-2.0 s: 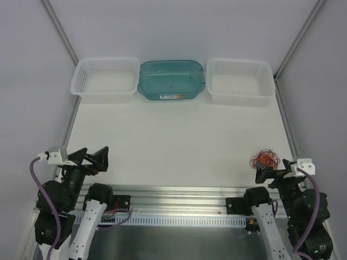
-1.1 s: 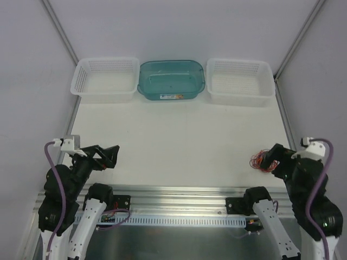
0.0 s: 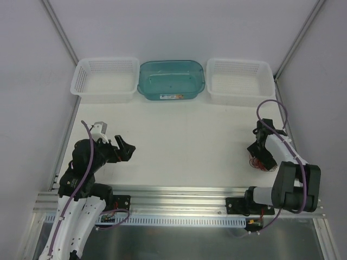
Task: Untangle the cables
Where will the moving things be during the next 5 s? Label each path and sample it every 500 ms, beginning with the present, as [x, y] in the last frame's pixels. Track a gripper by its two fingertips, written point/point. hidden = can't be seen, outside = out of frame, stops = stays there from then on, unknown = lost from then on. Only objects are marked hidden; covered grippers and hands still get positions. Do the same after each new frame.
tangle of orange, red and dark wires: [264, 161] [244, 149] [190, 144] [169, 151] [170, 150] [171, 150] [174, 153] [175, 152] [180, 144] [169, 153] [164, 154]
short dark wire: [264, 161] [244, 149] [190, 144] [169, 151] [170, 150] [171, 150] [174, 153] [175, 152] [179, 144] [169, 152] [164, 154]
long dark wire: [264, 161] [244, 149] [190, 144] [169, 151] [170, 150] [171, 150] [174, 153] [175, 152] [180, 144] [169, 152] [164, 154]
robot's left gripper: [118, 147]/[134, 146] [119, 147]/[135, 146] [126, 149]/[141, 148] [136, 155]/[149, 153] [147, 151]/[162, 149] [158, 152]/[170, 150] [170, 155]/[170, 155] [168, 153]/[168, 153] [164, 143]/[164, 143] [159, 153]/[164, 153] [143, 155]/[159, 153]
robot's right gripper: [255, 156]/[267, 169] [239, 154]/[240, 155] [183, 150]/[183, 150] [174, 164]/[186, 155] [185, 157]/[202, 148] [185, 157]/[200, 151] [178, 156]/[192, 152] [184, 155]/[184, 155] [203, 146]/[205, 145] [191, 159]/[203, 154] [172, 155]/[187, 148]

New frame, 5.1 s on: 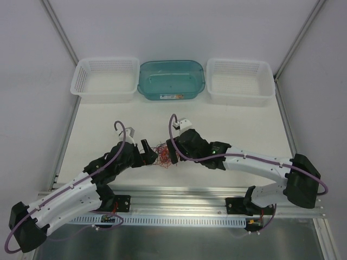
tangle of orange, red and dark wires: [164, 154] [165, 155] [173, 145] [182, 141] [182, 142] [180, 144] [176, 141] [176, 142] [195, 136] [228, 136] [221, 154]
short dark wire: [164, 154] [164, 155] [172, 147] [182, 148] [181, 149] [180, 151] [176, 151] [175, 153] [168, 153] [155, 148] [146, 140]
long dark wire: [164, 154] [165, 155] [173, 145] [182, 141] [182, 142] [180, 144] [176, 141] [176, 142] [195, 136] [228, 136] [221, 154]
robot's left gripper: [141, 157]/[157, 154] [134, 161]/[151, 157] [134, 163]/[151, 158] [149, 158]/[163, 155] [163, 155]/[173, 150] [166, 151]/[178, 160] [170, 144]/[179, 161] [175, 151]/[177, 154] [173, 149]/[173, 149] [147, 140]/[148, 140] [148, 134]/[148, 134]
robot's right gripper: [169, 154]/[184, 147] [164, 159]/[173, 155] [177, 146]/[177, 146] [184, 142]/[184, 142] [182, 144]/[182, 144] [181, 146]/[181, 146] [178, 143]/[178, 143] [177, 144]/[177, 144] [197, 135]/[197, 135] [239, 136]/[239, 136] [221, 152]/[221, 152]

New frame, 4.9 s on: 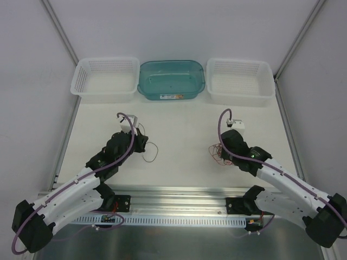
tangle of orange, red and dark wires: [223, 153] [208, 159] [207, 157] [206, 155] [205, 154] [205, 154] [204, 154] [196, 156] [173, 156] [174, 159] [175, 159]
short dark wire: [146, 144] [139, 111] [124, 82] [113, 69] [110, 85] hidden [110, 85] stops
long dark wire: [223, 153] [209, 157] [208, 156] [207, 155] [206, 153] [206, 153] [205, 154] [198, 156] [177, 156] stops
robot's left gripper: [147, 136]/[147, 136] [141, 96]/[141, 96] [121, 49]/[121, 49] [110, 43]/[110, 43] [102, 60]/[114, 57] [126, 82]/[143, 79] [136, 137]/[152, 138] [137, 155]/[151, 154] [150, 164]/[164, 163] [157, 165]/[173, 165] [159, 164]/[174, 163]
robot's right gripper: [224, 149]/[224, 149] [197, 160]/[205, 159] [188, 162]/[203, 158] [187, 163]/[204, 158] [195, 154]/[212, 149] [210, 155]/[230, 153] [213, 155]/[230, 156] [201, 159]/[203, 159] [181, 156]/[181, 156] [175, 160]/[181, 159] [178, 158]/[182, 157]

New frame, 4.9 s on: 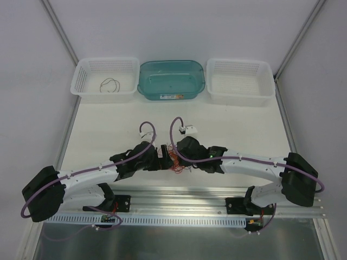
tangle of orange, red and dark wires: [175, 159] [172, 158] [169, 156] [162, 155] [155, 155] [149, 152] [149, 152] [149, 152] hidden [149, 152] [149, 152]
long dark wire: [177, 159] [183, 156] [189, 153] [205, 151] [227, 150] [280, 144] [221, 150] [200, 144] [194, 144] [192, 144] [189, 141]
robot's left gripper: [158, 164]/[174, 163] [166, 164]/[173, 164] [165, 163]/[166, 163] [153, 160]/[153, 160] [144, 160]/[144, 160] [140, 159]/[141, 159] [142, 155]/[156, 154] [157, 151]/[170, 159] [182, 145]/[193, 163] [191, 139]/[200, 156] [199, 145]/[199, 146]
robot's right gripper: [178, 158]/[182, 157] [180, 159]/[181, 159] [194, 150]/[194, 150] [244, 146]/[244, 146] [273, 141]/[273, 141] [286, 131]/[286, 131] [233, 134]/[233, 134] [203, 134]/[203, 134] [196, 131]/[196, 131] [193, 132]/[193, 132] [197, 131]/[199, 131]

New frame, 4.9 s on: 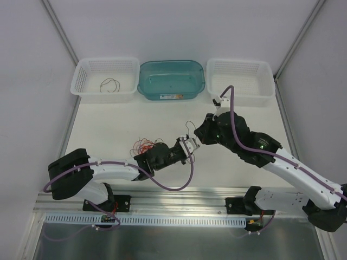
tangle of orange, red and dark wires: [149, 152] [149, 152] [149, 152] [149, 152] [149, 152] [149, 152] [149, 152] [149, 152] [151, 152] [161, 155] [170, 161]
long dark wire: [190, 143] [180, 128] [161, 92] [116, 70] [113, 80] [109, 83] stops
robot's left gripper: [200, 145]/[200, 146] [198, 129]/[199, 130] [171, 69]/[171, 70] [121, 38]/[121, 38] [108, 57]/[115, 56] [108, 69]/[125, 65] [118, 112]/[135, 109] [134, 156]/[150, 153] [141, 157]/[153, 155] [157, 160]/[158, 160] [166, 165]/[166, 165]
robot's right gripper: [195, 131]/[195, 131] [214, 133]/[234, 132] [220, 149]/[240, 148] [215, 153]/[235, 150] [207, 155]/[226, 151] [205, 157]/[223, 153] [190, 158]/[208, 152] [180, 165]/[197, 158] [178, 167]/[196, 160] [176, 165]/[192, 159] [179, 162]/[190, 159]

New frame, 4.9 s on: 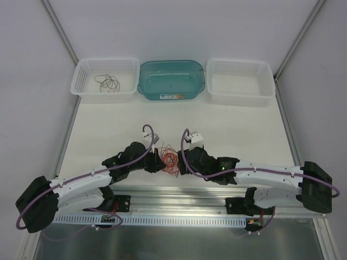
tangle of orange, red and dark wires: [169, 161] [172, 163] [173, 163] [173, 164] [173, 163] [171, 161] [164, 157] [158, 158] [158, 160] stops
robot's left gripper: [165, 165]/[165, 165] [167, 167]/[167, 167] [168, 167]/[168, 168] [168, 167]/[168, 167] [167, 168]/[167, 169] [159, 164]/[160, 164] [148, 156]/[149, 156] [145, 162]/[145, 162] [146, 164]/[147, 164] stops
robot's right gripper: [178, 164]/[190, 160] [183, 158]/[192, 156] [182, 156]/[187, 154] [179, 156]/[183, 155] [184, 154]/[184, 154] [206, 147]/[206, 147] [225, 149]/[226, 149] [204, 160]/[215, 158] [178, 166]/[186, 160] [166, 169]/[171, 164] [169, 163]/[169, 163]

